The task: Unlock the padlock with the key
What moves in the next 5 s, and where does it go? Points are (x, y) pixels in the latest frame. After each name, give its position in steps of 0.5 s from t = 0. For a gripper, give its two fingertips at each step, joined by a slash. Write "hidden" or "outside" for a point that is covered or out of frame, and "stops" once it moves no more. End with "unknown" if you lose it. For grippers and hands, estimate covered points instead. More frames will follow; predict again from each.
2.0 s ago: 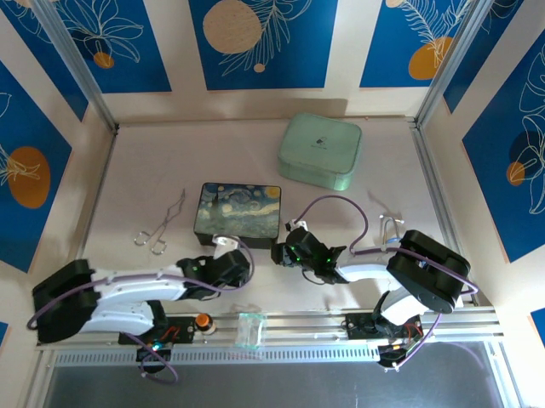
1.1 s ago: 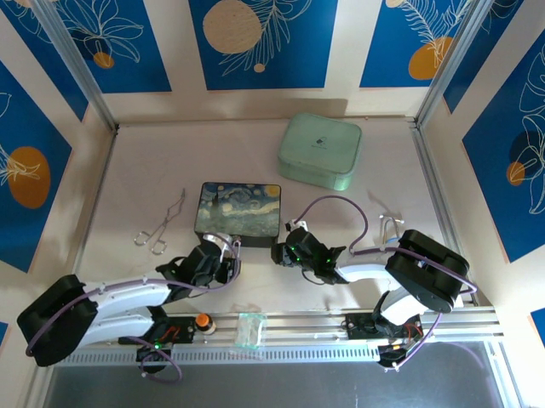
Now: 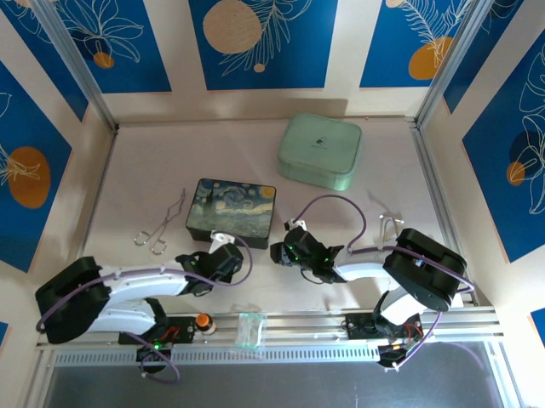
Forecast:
Starry Night tin box: (231, 212) (232, 212) (232, 212) (232, 212) (232, 212) (232, 212) (232, 211) (232, 211) (232, 213) (236, 213) (243, 210)
brass padlock: hidden hidden hidden hidden (237, 255) (236, 254) (234, 251) (234, 250) (237, 252) (243, 252) (251, 247)
robot's left gripper: (221, 259)/(225, 260) (226, 259)/(233, 262) (231, 261)/(243, 265) (239, 257)/(253, 260) (208, 242)/(231, 240) (186, 228)/(216, 222) (186, 206)/(214, 201) (187, 207)/(215, 202) (190, 215)/(211, 209) (195, 226)/(211, 220) (198, 224)/(220, 225)
robot's right gripper: (276, 248)/(288, 246) (276, 247)/(288, 246) (276, 247)/(289, 245) (277, 251)/(290, 248) (241, 261)/(256, 255) (237, 258)/(255, 253) (235, 253)/(247, 249) (238, 251)/(244, 249) (241, 252)/(243, 251) (246, 252)/(247, 251) (252, 244)/(253, 243)

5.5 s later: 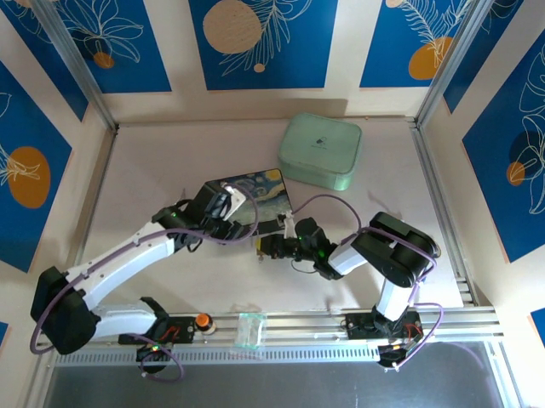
Starry Night tin box: (250, 207) (253, 207) (254, 209) (257, 207) (260, 206) (262, 205) (264, 205) (265, 204) stops
brass padlock: (258, 243) (265, 242) (270, 243) (272, 242) (274, 240) (277, 240) (279, 240) (279, 239) (279, 238) (281, 235) (294, 227)
small metal key: (261, 258) (268, 258) (272, 260) (271, 258) (270, 255) (271, 253) (273, 253) (272, 251) (273, 248) (274, 246) (288, 234)
robot's left gripper: (216, 210)/(235, 226) (237, 214)/(247, 235) (243, 225)/(250, 237) (247, 227)/(252, 237) (252, 227)/(257, 236) (254, 227)/(258, 235) (258, 227)/(261, 235) (258, 228)/(261, 235) (258, 228)/(261, 235) (261, 227)/(264, 234) (262, 227)/(265, 233)
robot's right gripper: (260, 242)/(261, 242) (269, 244)/(270, 244) (274, 245)/(275, 245) (275, 243)/(276, 244) (276, 239)/(277, 240) (279, 238)/(279, 239) (284, 236)/(285, 237) (282, 236)/(283, 237) (280, 234)/(280, 235) (284, 231)/(285, 232) (302, 222)/(302, 223)

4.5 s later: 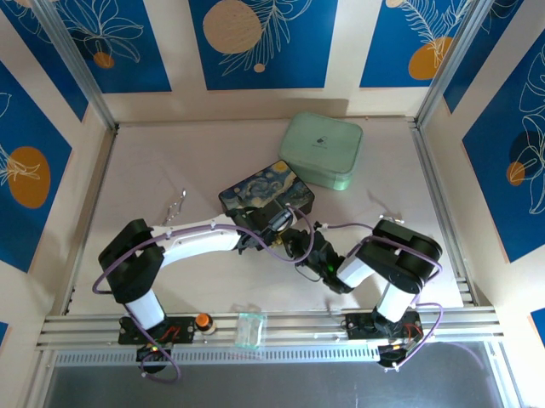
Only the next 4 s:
Starry Night tin box: (267, 202) (267, 201) (267, 201) (261, 199) (240, 192) (233, 194) (231, 195) (227, 191) (226, 190)
brass padlock: (281, 235) (294, 227) (301, 240) (308, 239) (314, 239) (314, 242) (318, 246) stops
small metal key: (274, 246) (288, 234) (298, 249) (304, 249) (314, 249) (312, 250) (320, 257) stops
robot's left gripper: (261, 227)/(264, 234) (262, 227)/(265, 233) (260, 223)/(265, 231) (250, 214)/(265, 237) (227, 205)/(248, 227) (213, 210)/(236, 230) (194, 211)/(220, 229) (180, 203)/(206, 219) (177, 194)/(209, 202)
robot's right gripper: (284, 231)/(285, 232) (301, 222)/(302, 223) (308, 236)/(309, 237) (307, 236)/(308, 237) (314, 239)/(317, 240) (311, 240)/(319, 242) (319, 248)/(331, 250) (318, 233)/(338, 236) (336, 199)/(364, 201)

